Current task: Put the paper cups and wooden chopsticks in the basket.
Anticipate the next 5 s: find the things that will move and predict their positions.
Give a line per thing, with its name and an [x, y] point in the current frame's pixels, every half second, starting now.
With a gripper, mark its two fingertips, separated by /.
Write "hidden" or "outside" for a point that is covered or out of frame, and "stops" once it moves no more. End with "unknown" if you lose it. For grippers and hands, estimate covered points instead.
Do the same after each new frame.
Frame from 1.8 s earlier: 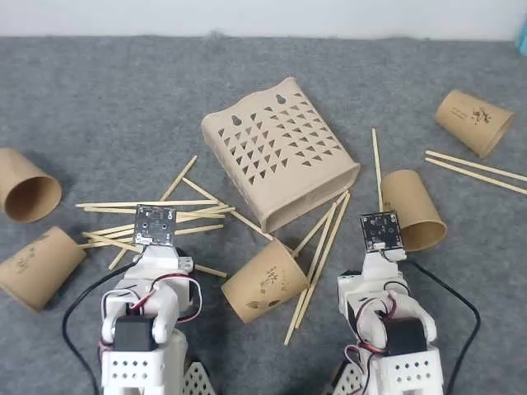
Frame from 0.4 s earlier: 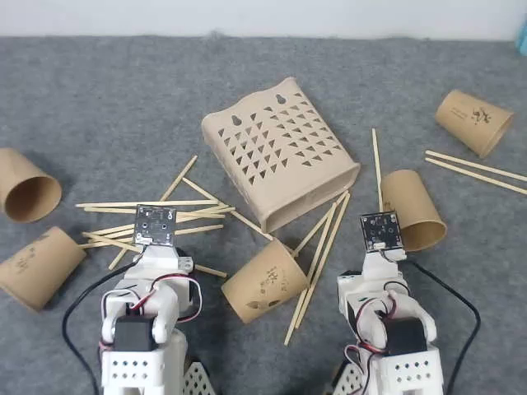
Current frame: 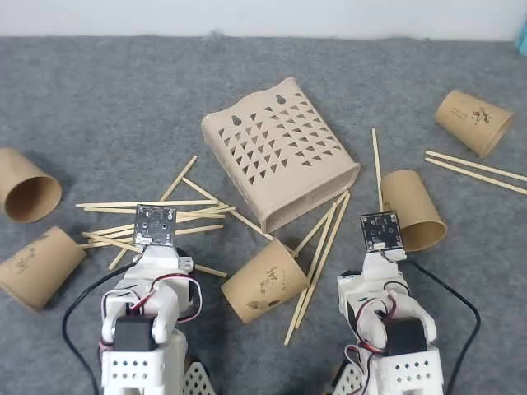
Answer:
beige perforated plastic basket: [280, 154] [280, 154] [280, 154] [280, 154] [280, 154] [280, 154] [280, 154] [279, 150] [278, 140] [276, 130] [268, 121]
left gripper: [163, 251]/[176, 251] [163, 251]/[176, 251] [163, 251]/[176, 251] [163, 251]/[176, 251] [163, 249]/[176, 249] [161, 233]/[173, 233] [159, 198]/[176, 197] [169, 177]/[196, 175] [192, 178]/[217, 174] [214, 179]/[238, 173] [216, 172]/[238, 165]
right gripper: [368, 270]/[354, 272] [368, 270]/[354, 272] [368, 270]/[354, 272] [368, 270]/[354, 272] [364, 270]/[350, 273] [344, 276]/[331, 281] [340, 278]/[327, 284] [370, 271]/[356, 273] [374, 272]/[359, 273] [378, 272]/[363, 273] [380, 272]/[366, 273]

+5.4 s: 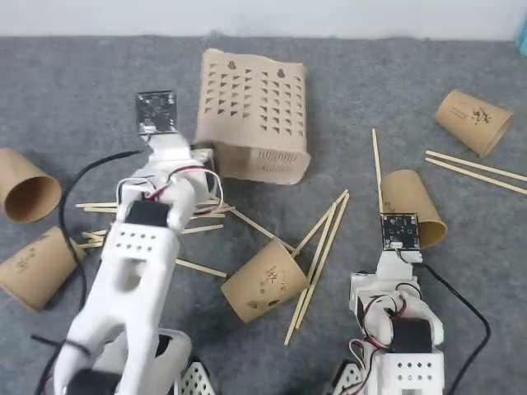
beige perforated plastic basket: [253, 117] [240, 129] [240, 129] [240, 129] [240, 129] [240, 129] [240, 129] [240, 129] [240, 129] [240, 129] [244, 121]
left gripper: [194, 158]/[213, 152] [204, 131]/[235, 128] [217, 148]/[246, 146] [229, 181]/[263, 175] [210, 173]/[243, 165] [198, 170]/[237, 149] [197, 175]/[243, 135] [199, 172]/[240, 126] [200, 190]/[252, 149] [205, 187]/[259, 149] [215, 166]/[255, 131]

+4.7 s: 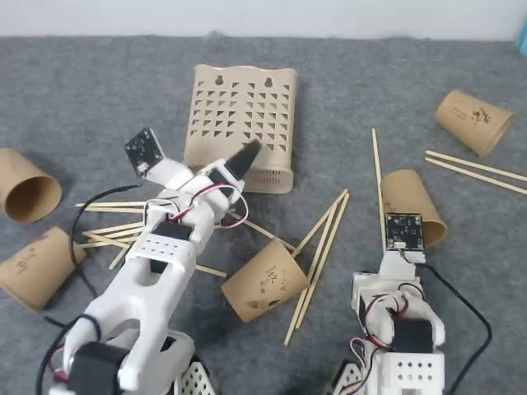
beige perforated plastic basket: [240, 129] [247, 115] [263, 100] [263, 110] [241, 127] [229, 134] [229, 136] [228, 137] [228, 133] [230, 119] [260, 140]
wooden chopstick: [147, 203] [147, 203] [147, 203] [147, 203] [147, 204] [147, 204] [147, 203] [147, 202] [150, 199] [152, 192] [168, 184]
wooden chopstick: [154, 212] [154, 212] [154, 212] [154, 212] [152, 217] [159, 221] [171, 222] [183, 224] [186, 224] [188, 223] [205, 228]
wooden chopstick: [163, 223] [163, 223] [163, 223] [163, 223] [162, 226] [162, 228] [162, 229] [162, 229] [162, 230] stops
left gripper: [206, 179]/[259, 141] [221, 157]/[252, 125] [236, 140]/[260, 127] [230, 162]/[251, 163] [211, 177]/[243, 180] [198, 178]/[237, 179] [189, 173]/[234, 171] [181, 168]/[230, 163] [194, 156]/[241, 148] [205, 147]/[234, 139] [240, 178]/[267, 176]

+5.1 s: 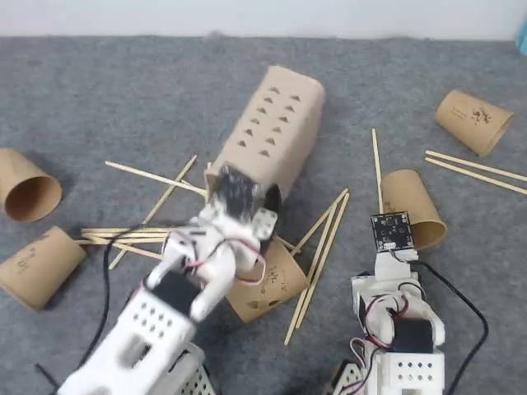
beige perforated plastic basket: [267, 146] [267, 170] [249, 183] [219, 174] [211, 171] [207, 177] [207, 186] [215, 190] [232, 183] [245, 184] [259, 184]
wooden chopstick: [172, 183] [170, 184] [170, 184] [170, 184] [170, 184] [170, 181] [170, 178] [173, 174] [176, 172] [180, 169] [184, 166]
wooden chopstick: [209, 230] [217, 234] [221, 235] [224, 235] [225, 235] [228, 236] [230, 237] [233, 236] [238, 235] [243, 234] [249, 234]
wooden chopstick: [155, 254] [153, 255] [153, 255] [151, 254] [151, 254] [152, 255] [152, 261] [149, 270] stops
wooden chopstick: [155, 230] [155, 230] [155, 230] [155, 230] [155, 230] [155, 230] [154, 230] [152, 227] [151, 220] stops
left gripper: [248, 186]/[276, 185] [240, 207]/[288, 213] [223, 196]/[281, 211] [188, 160]/[216, 150] [169, 160]/[198, 150] [159, 182]/[184, 180] [154, 205]/[174, 209] [157, 212]/[177, 216] [167, 193]/[188, 192] [168, 185]/[192, 182] [169, 178]/[197, 173]
right gripper: [379, 272]/[365, 273] [379, 272]/[365, 273] [379, 272]/[365, 273] [379, 272]/[365, 273] [379, 272]/[365, 273] [379, 272]/[365, 273] [379, 272]/[365, 273] [379, 272]/[365, 273] [382, 265]/[368, 266] [390, 246]/[377, 247] [399, 227]/[386, 228]

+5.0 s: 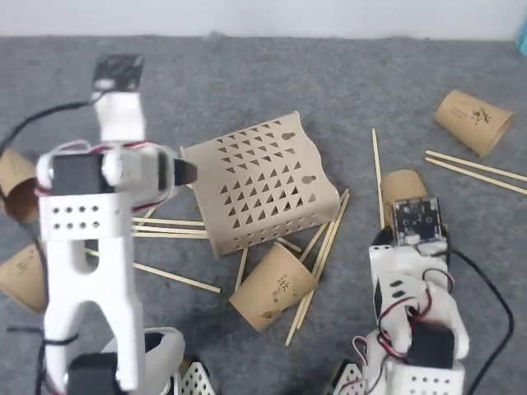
beige perforated plastic basket: [259, 184] [259, 184] [259, 184] [260, 183] [263, 182] [266, 180] [268, 179] [268, 179] [266, 179] [257, 176] [248, 174]
wooden chopstick: [184, 166] [184, 166] [184, 166] [186, 164] [189, 162] [193, 159] stops
wooden chopstick: [249, 234] [249, 234] [249, 234] [249, 234] [250, 233] [251, 233] [252, 233] [252, 233] [251, 233] [244, 231] [237, 230]
left gripper: [169, 178]/[197, 173] [147, 200]/[176, 190] [138, 208]/[168, 197] [148, 208]/[176, 197] [165, 208]/[188, 198] [181, 207]/[201, 199] [183, 208]/[201, 201] [162, 202]/[178, 195] [161, 202]/[177, 195] [154, 202]/[170, 194] [147, 201]/[164, 193]
right gripper: [399, 227]/[386, 228] [366, 195]/[352, 200] [359, 170]/[346, 175] [360, 163]/[347, 167] [352, 166]/[339, 170] [345, 169]/[332, 173] [310, 167]/[298, 173] [340, 162]/[328, 168] [331, 173]/[320, 179] [329, 169]/[317, 175] [326, 165]/[315, 171]

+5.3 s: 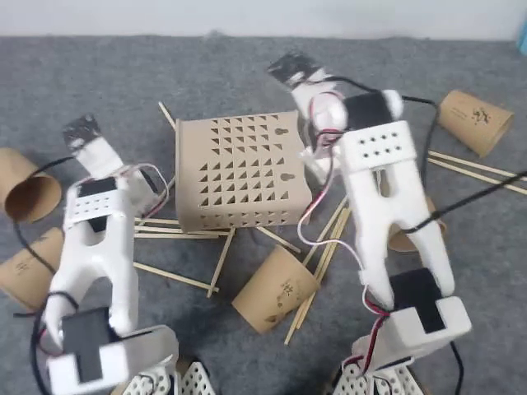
beige perforated plastic basket: [243, 172] [243, 172] [228, 168] [211, 168] [194, 158] [192, 151] [201, 154] [207, 160] [173, 153] [166, 151] [159, 149]
wooden chopstick: [195, 156] [195, 156] [197, 154] [199, 152] [201, 150] [203, 149] [203, 149] [203, 149] [202, 146] [201, 144] [200, 142]
wooden chopstick: [233, 230] [233, 230] [224, 227] stops
wooden chopstick: [160, 230] [160, 230] [160, 230] [160, 230] [161, 232] [162, 234] [162, 235] [162, 235] [161, 238] stops
wooden chopstick: [151, 220] [151, 220] [144, 220] [141, 222] [139, 226] [139, 230] [140, 230] [140, 230] [137, 233] stops
left gripper: [143, 201]/[160, 193] [172, 179]/[196, 170] [172, 172]/[192, 163] [154, 174]/[170, 164] [137, 179]/[151, 171] [133, 182]/[147, 174] [136, 183]/[150, 175] [137, 184]/[152, 175] [97, 193]/[115, 177] stops
right gripper: [324, 162]/[313, 169] [349, 169]/[337, 176] [343, 171]/[331, 177] [318, 170]/[306, 176] [289, 166]/[277, 173] [284, 158]/[269, 163] [284, 154]/[265, 157] [273, 153]/[258, 157] [193, 137]/[179, 134] [235, 137]/[222, 138] [278, 137]/[264, 142]

